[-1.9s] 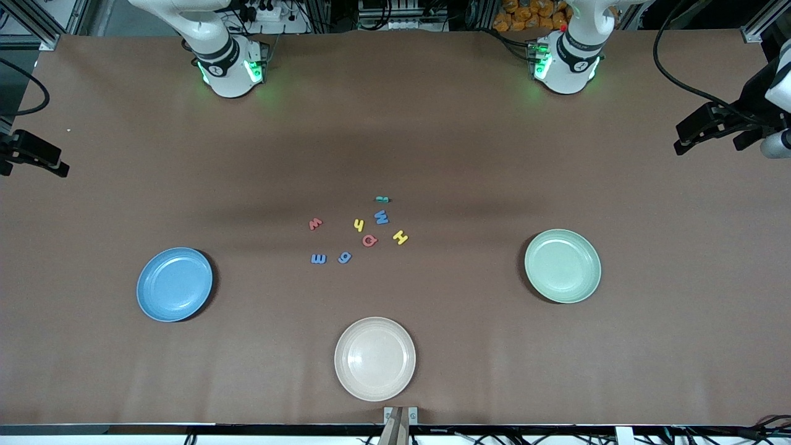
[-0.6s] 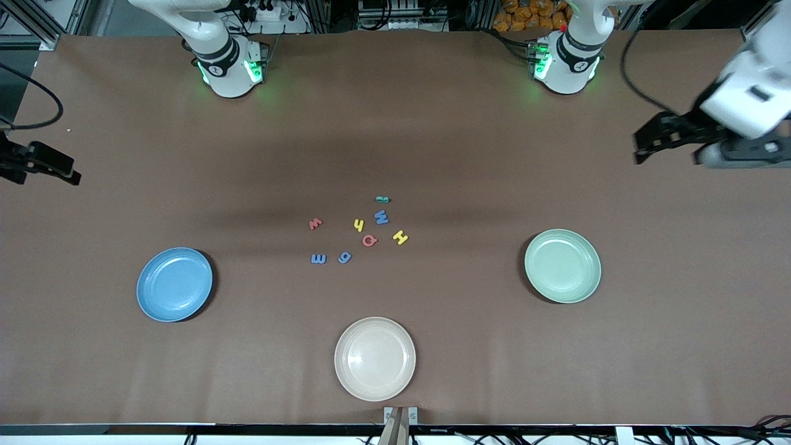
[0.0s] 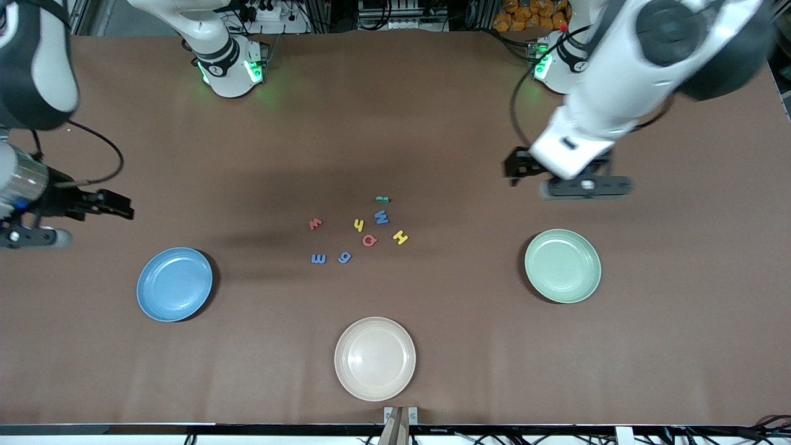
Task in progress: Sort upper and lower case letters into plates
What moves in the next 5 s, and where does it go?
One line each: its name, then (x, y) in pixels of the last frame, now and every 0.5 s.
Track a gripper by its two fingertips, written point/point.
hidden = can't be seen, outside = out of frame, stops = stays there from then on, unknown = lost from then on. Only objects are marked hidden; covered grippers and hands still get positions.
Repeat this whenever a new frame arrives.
robot's left gripper: (519, 182)/(566, 181) (421, 190)/(461, 184) (381, 194)/(411, 176) (375, 207)/(390, 179) (381, 213)/(386, 187) (379, 211)/(383, 188) (377, 210)/(381, 190) (376, 203)/(378, 194) (378, 208)/(378, 206) (436, 237)/(437, 234) (524, 266)/(526, 263)
robot's right gripper: (86, 215)/(130, 214) (124, 241)/(164, 239) (147, 253)/(186, 250) (163, 263)/(201, 260) (173, 267)/(209, 265) (173, 268)/(209, 265) (172, 267)/(208, 265) (172, 267)/(208, 265) (174, 266)/(209, 264) (189, 264)/(224, 263) (252, 265)/(286, 264)

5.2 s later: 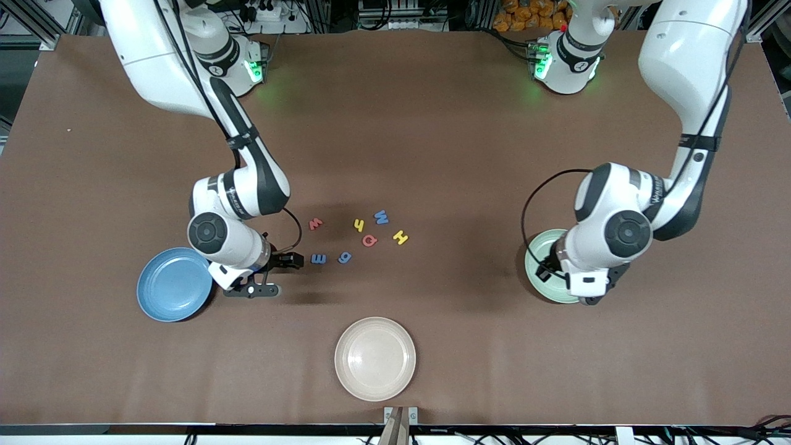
blue letter m: (318, 258) hidden hidden hidden hidden hidden hidden hidden hidden (182, 273) (184, 273)
robot's left gripper: (545, 265)/(547, 262) (563, 263)/(573, 255) (588, 253)/(624, 234) (588, 236)/(633, 229) (499, 227)/(541, 233) (435, 222)/(469, 233) (400, 225)/(430, 239) (386, 227)/(412, 242) (387, 230)/(411, 244) (389, 232)/(410, 244) (394, 238)/(403, 243)
robot's right gripper: (264, 266)/(297, 265) (291, 264)/(322, 265) (297, 259)/(328, 263) (302, 256)/(332, 260) (307, 259)/(326, 262) (304, 263)/(317, 265) (225, 280)/(240, 279) (170, 277)/(185, 274) (150, 269)/(166, 266) (138, 270)/(173, 264) (141, 270)/(176, 264)

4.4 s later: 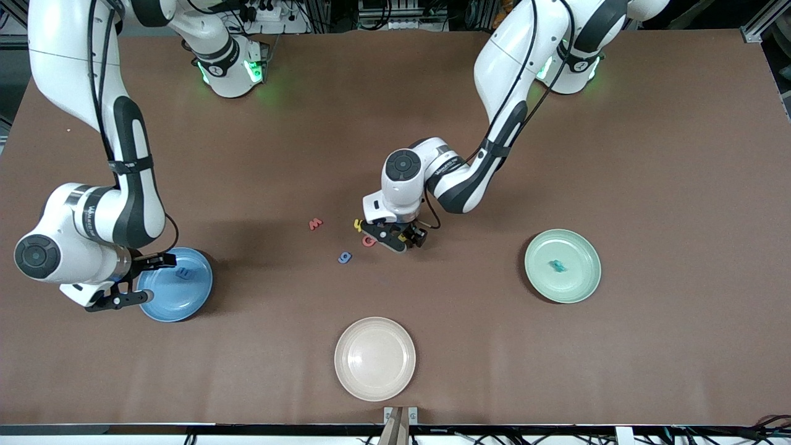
yellow capital H: (400, 237) hidden hidden hidden hidden (570, 265) hidden (566, 263) stops
robot's left gripper: (388, 231)/(411, 245) (393, 237)/(403, 243) (419, 259)/(430, 263) (525, 281)/(538, 281) (567, 265)/(580, 263) (570, 263)/(606, 257) (559, 258)/(600, 255) (518, 253)/(559, 254) (518, 256)/(558, 258) (518, 257)/(558, 258) (483, 250)/(522, 254)
robot's right gripper: (140, 270)/(172, 264) (141, 270)/(176, 264) (159, 272)/(193, 266) (203, 269)/(237, 267) (275, 256)/(306, 265) (310, 251)/(335, 269) (329, 250)/(352, 270) (332, 249)/(356, 267) (336, 250)/(355, 265) (343, 255)/(350, 260) (311, 262)/(319, 266)

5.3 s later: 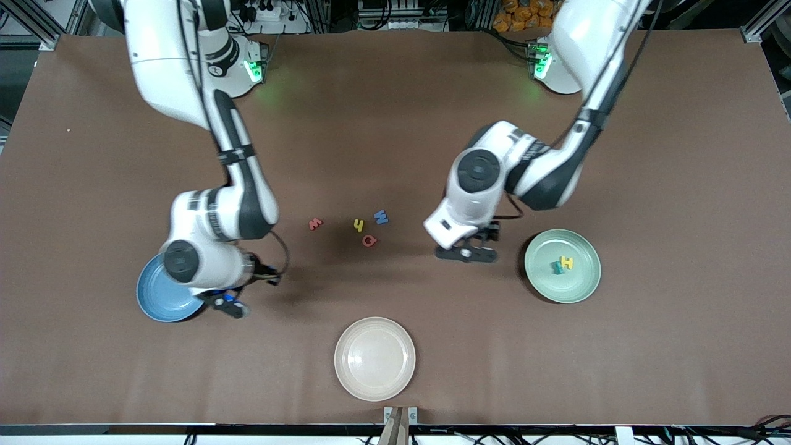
blue capital W: (381, 218) hidden (381, 218) (381, 218) (381, 218) (381, 218) hidden hidden hidden hidden (581, 268)
robot's left gripper: (442, 238)/(479, 241) (387, 216)/(416, 232) (368, 197)/(385, 222) (373, 199)/(386, 224) (374, 205)/(385, 225) (377, 213)/(382, 224) (420, 245)/(429, 257) (539, 268)/(553, 277) (572, 260)/(586, 266) (571, 261)/(606, 272) (569, 267)/(607, 283)
robot's right gripper: (263, 269)/(271, 273) (187, 264)/(197, 265) (150, 263)/(161, 264) (141, 265)/(173, 267) (145, 267)/(181, 269) (170, 270)/(206, 269) (228, 263)/(263, 260) (302, 234)/(337, 233) (340, 219)/(374, 222) stops

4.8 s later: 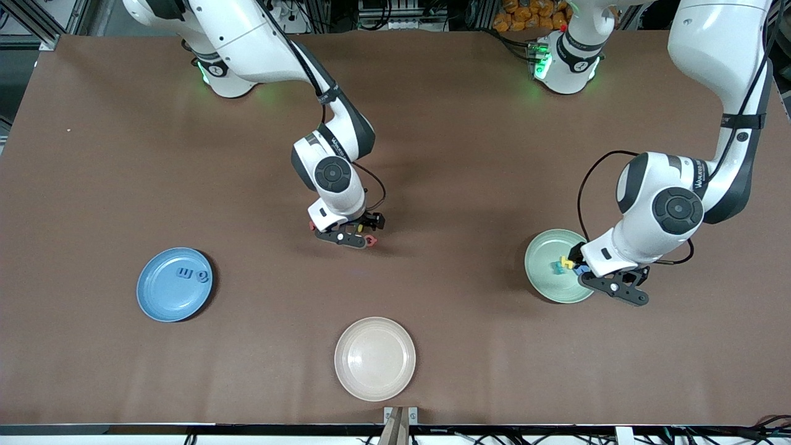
yellow lowercase h: (358, 225) (358, 225) (358, 225) (342, 233) (290, 258) (234, 277) (181, 287) (166, 295) stops
robot's left gripper: (578, 267)/(616, 281) (553, 266)/(590, 283) (547, 267)/(585, 283) (540, 261)/(582, 271) (495, 254)/(536, 253) (424, 249)/(461, 251) (385, 227)/(411, 249) (357, 208)/(375, 233) (361, 221)/(374, 245) (363, 227)/(374, 247) (363, 228)/(373, 248)
robot's right gripper: (343, 220)/(374, 227) (344, 218)/(374, 226) (351, 220)/(371, 226) (357, 223)/(365, 226) (311, 248)/(320, 251) (222, 276)/(232, 277) (170, 282)/(180, 283) (152, 282)/(180, 283) (156, 275)/(189, 278) (191, 271)/(221, 279) (205, 253)/(232, 268)

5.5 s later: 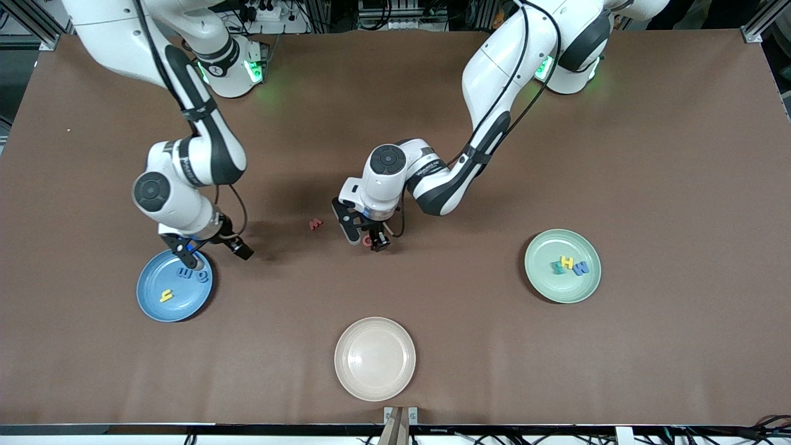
red capital Q: (370, 240) (370, 240) (370, 240) (370, 240) hidden hidden hidden hidden (578, 257) stops
robot's left gripper: (364, 230)/(373, 248) (364, 232)/(373, 249) (364, 235)/(371, 247) (364, 238)/(370, 248) (412, 266)/(422, 275) (547, 277)/(561, 283) (578, 255)/(591, 259) (586, 260)/(619, 269) (632, 264)/(680, 273) (673, 228)/(729, 234) (704, 185)/(768, 187)
robot's right gripper: (229, 232)/(249, 253) (243, 227)/(261, 251) (249, 227)/(266, 251) (254, 227)/(270, 251) (275, 225)/(292, 249) (303, 218)/(321, 240) (311, 213)/(329, 235) (310, 213)/(328, 235) (308, 211)/(326, 233) (313, 218)/(322, 229) (303, 227)/(308, 233)

